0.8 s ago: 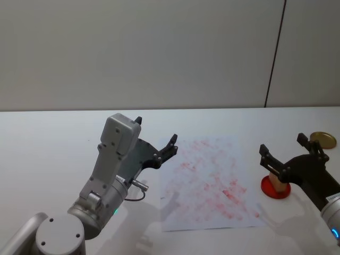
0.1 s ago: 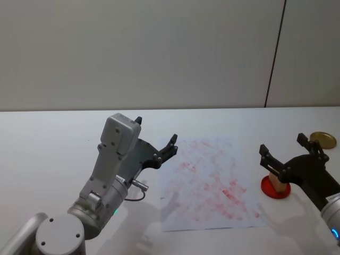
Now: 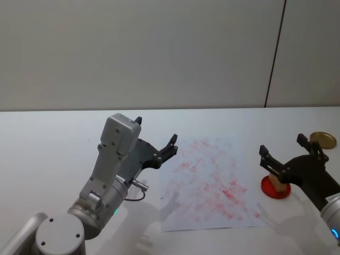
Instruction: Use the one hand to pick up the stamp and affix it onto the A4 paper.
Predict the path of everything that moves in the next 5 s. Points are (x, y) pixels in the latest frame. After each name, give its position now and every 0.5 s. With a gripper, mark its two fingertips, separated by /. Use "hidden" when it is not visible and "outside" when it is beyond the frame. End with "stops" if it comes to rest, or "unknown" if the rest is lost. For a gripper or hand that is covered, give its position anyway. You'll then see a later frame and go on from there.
wooden stamp: (277, 180) (277, 180) (277, 180) (277, 180) (277, 178) (276, 175) (275, 171) (260, 173) (238, 182) (228, 198) (226, 202)
robot's right gripper: (261, 150)/(296, 139) (259, 165)/(293, 152) (263, 179)/(296, 167) (264, 183)/(296, 173) (265, 182)/(291, 175) (272, 175)/(283, 172) (271, 168)/(278, 166) (255, 164)/(262, 161) (230, 179)/(237, 175) (220, 197)/(226, 192) (219, 207)/(224, 202)

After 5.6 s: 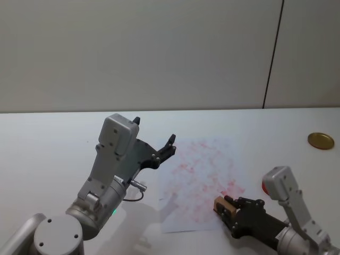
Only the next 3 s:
wooden stamp: (225, 208) (239, 186) (266, 174) (274, 175) (282, 177) (285, 179) (285, 179)
robot's right gripper: (219, 209)/(225, 204) (233, 186)/(239, 181) (258, 172)/(265, 168) (272, 173)/(279, 169) (275, 174)/(282, 170) (270, 176)/(284, 169) (265, 171)/(292, 157)

